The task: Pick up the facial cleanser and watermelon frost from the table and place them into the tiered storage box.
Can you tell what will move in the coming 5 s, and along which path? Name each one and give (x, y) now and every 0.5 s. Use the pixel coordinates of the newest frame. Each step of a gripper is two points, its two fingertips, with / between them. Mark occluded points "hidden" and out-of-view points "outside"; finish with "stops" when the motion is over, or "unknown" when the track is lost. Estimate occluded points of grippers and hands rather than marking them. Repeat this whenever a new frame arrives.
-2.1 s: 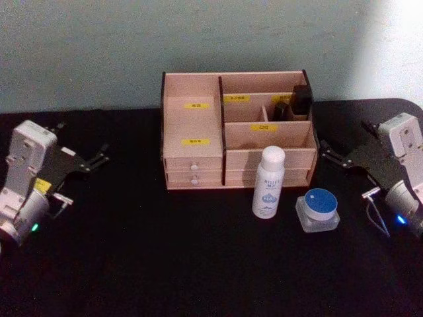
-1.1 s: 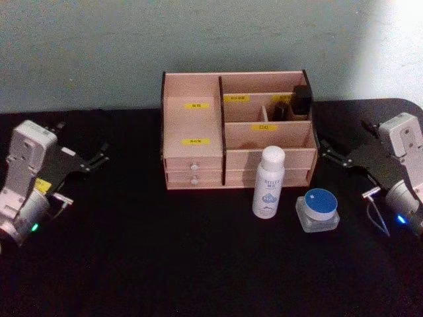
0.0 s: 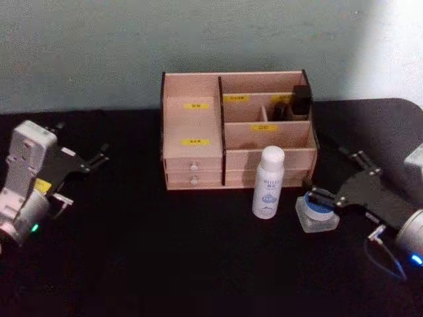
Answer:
white spray bottle: (268, 183) (268, 183) (268, 183) (268, 183) (269, 183) (270, 182) (272, 165) (273, 144) (275, 123) (269, 93) (261, 83)
robot's right gripper: (308, 177)/(343, 149) (274, 191)/(304, 161) (261, 188)/(290, 161) (256, 187)/(284, 161) (256, 187)/(284, 161) (259, 183)/(280, 164) (261, 181)/(278, 165) (262, 172)/(279, 157) (266, 125)/(285, 111) (260, 88)/(281, 76) (251, 80)/(272, 69)

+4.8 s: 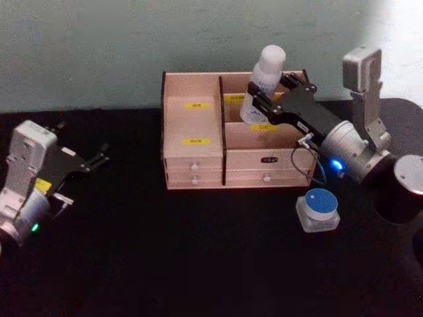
white spray bottle: (262, 85) (258, 80) (259, 82) (257, 87) (254, 94) (255, 94) (249, 99) stops
robot's right gripper: (254, 83)/(274, 71) (250, 78)/(270, 66) (251, 79)/(271, 68) (246, 88)/(266, 77) (246, 94)/(265, 83) (246, 93)/(266, 83) (241, 97)/(272, 80) (241, 95)/(274, 77) (262, 107)/(295, 85) (300, 156)/(331, 130) (310, 195)/(341, 172)

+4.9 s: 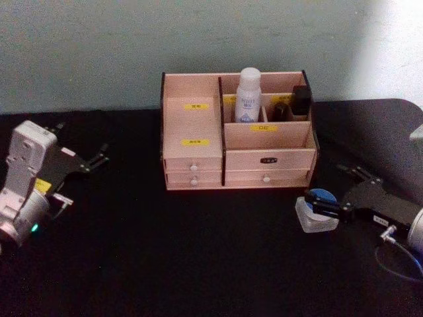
clear cream jar with blue lid: (318, 211) (318, 211) (318, 211) (318, 211) (318, 211) (318, 211) (318, 211) (318, 211) (317, 211) (305, 202) (284, 185)
robot's right gripper: (308, 191)/(338, 167) (311, 204)/(342, 182) (308, 207)/(338, 186) (307, 212)/(336, 191) (306, 214)/(335, 193) (306, 213)/(335, 193) (306, 213)/(336, 192) (308, 211)/(332, 194) (310, 210)/(331, 195) (307, 206)/(328, 190) (281, 186)/(299, 167)

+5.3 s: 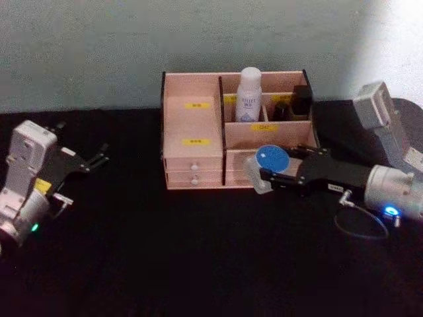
clear cream jar with blue lid: (267, 169) (241, 144) (221, 130) (203, 119) (198, 119) (197, 120) stops
robot's right gripper: (264, 170)/(281, 149) (238, 145)/(255, 125) (214, 128)/(231, 110) (198, 116)/(217, 100) (191, 117)/(210, 102) (191, 117)/(210, 103) (191, 118)/(210, 105) (191, 118)/(210, 105) (188, 121)/(215, 103) (192, 114)/(218, 94) (237, 142)/(262, 118)

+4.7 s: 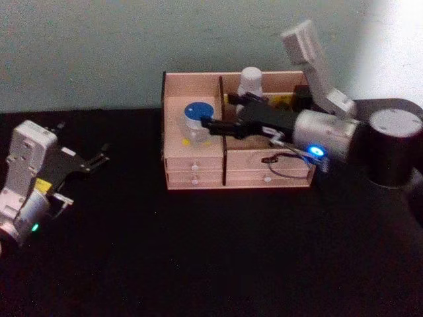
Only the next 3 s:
robot's right gripper: (202, 116)/(229, 94) (274, 150)/(302, 130) (362, 134)/(403, 124) (352, 160)/(393, 149) stops

